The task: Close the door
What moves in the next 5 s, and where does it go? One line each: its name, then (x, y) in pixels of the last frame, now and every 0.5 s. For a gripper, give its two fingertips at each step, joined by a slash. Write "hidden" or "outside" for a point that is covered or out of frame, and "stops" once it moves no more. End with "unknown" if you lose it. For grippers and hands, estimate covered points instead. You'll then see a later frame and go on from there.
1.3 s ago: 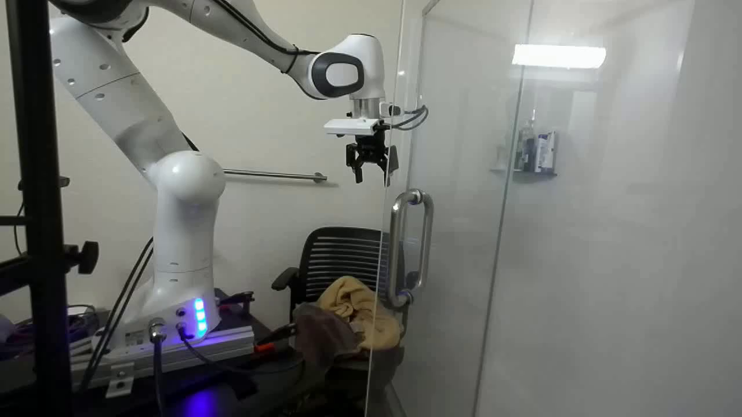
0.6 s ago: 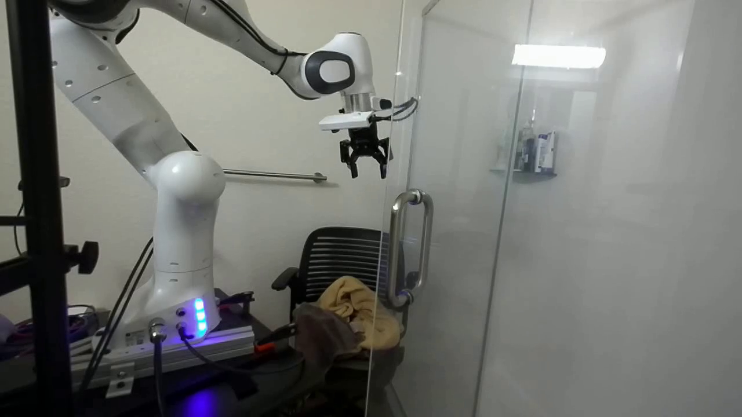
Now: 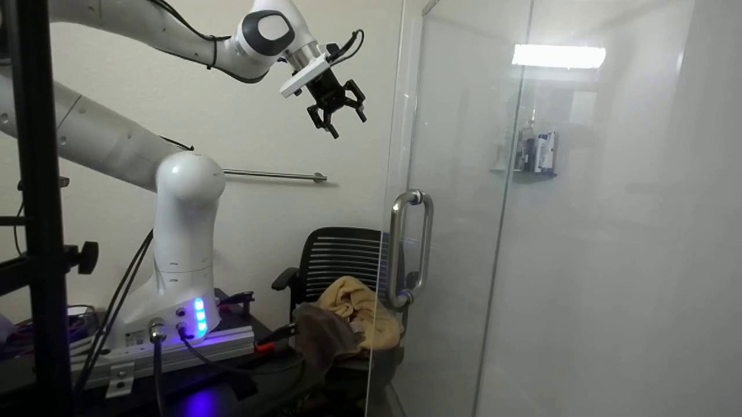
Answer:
glass shower door with metal handle: (559, 211) (559, 211) (559, 211) (559, 211) (559, 211) (559, 211) (559, 211) (562, 211) (565, 211) (570, 211) (580, 211)
gripper: (365, 120)/(339, 136) (350, 46)/(330, 77) (359, 1)/(341, 42) (369, 11)/(347, 44) (370, 43)/(349, 68) (370, 39)/(352, 65) (368, 7)/(358, 44) (401, 52)/(384, 75) (418, 65)/(397, 81) (426, 69)/(404, 85) (435, 71)/(416, 92)

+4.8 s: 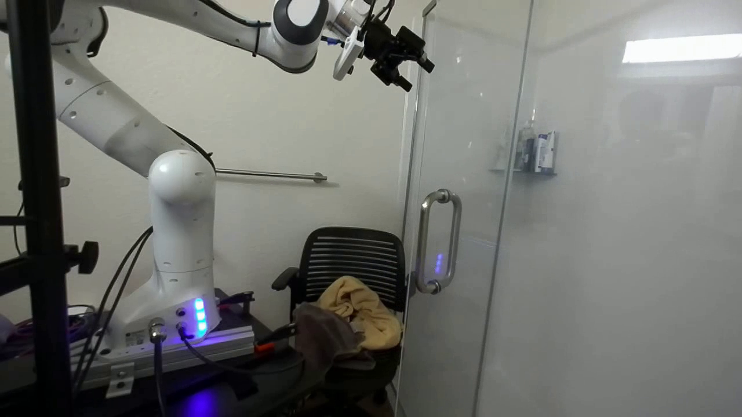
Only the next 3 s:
glass shower door with metal handle: (576, 211) (586, 211) (590, 211) (595, 212) (604, 213) (614, 214) (621, 214)
gripper: (432, 68)/(411, 87) (445, 78)/(428, 99) (466, 82)/(449, 102) (464, 108)/(442, 113) (467, 109)/(443, 114) (500, 97)/(478, 110) (471, 125)/(449, 140)

